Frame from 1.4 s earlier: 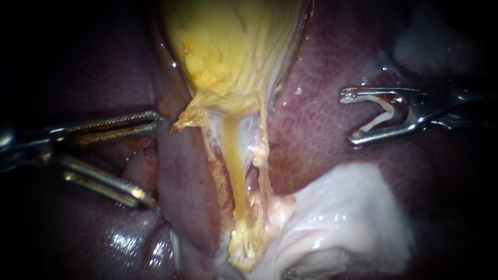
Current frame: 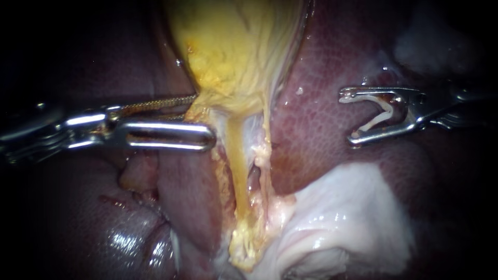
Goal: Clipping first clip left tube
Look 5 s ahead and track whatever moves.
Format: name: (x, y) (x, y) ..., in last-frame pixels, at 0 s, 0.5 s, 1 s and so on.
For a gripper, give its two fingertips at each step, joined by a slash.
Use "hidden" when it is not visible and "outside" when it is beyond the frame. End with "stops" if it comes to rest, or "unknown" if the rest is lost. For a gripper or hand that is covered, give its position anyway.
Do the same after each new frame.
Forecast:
white surgical clip: (371, 114) (371, 114) (371, 114) (365, 124) (337, 150) (282, 181) (256, 186) (246, 197) (239, 211) (231, 216) (224, 215)
yellow gallbladder with ducts: (236, 70) (236, 70) (233, 67) (224, 64) (219, 62) stops
left gripper: (199, 98)/(216, 138) (205, 106)/(213, 125) (199, 106)/(202, 110) (175, 96)/(178, 101) (161, 91)/(163, 95) stops
right gripper: (339, 95)/(349, 142) (339, 95)/(349, 142) (339, 95)/(348, 142) (333, 104)/(343, 151) (306, 130)/(317, 177) (253, 164)/(262, 210) (228, 170)/(236, 212) (220, 181)/(227, 223) (215, 194)/(219, 238) (207, 203)/(211, 240) (199, 208)/(202, 234)

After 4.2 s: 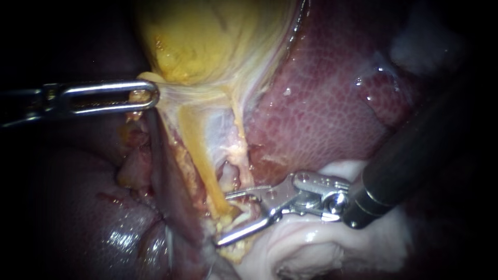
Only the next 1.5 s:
white surgical clip: (236, 217) (228, 216) (221, 215) (214, 214)
right gripper: (212, 199)/(216, 244) (204, 205)/(207, 238) (196, 211)/(198, 232) (188, 216)/(189, 226)

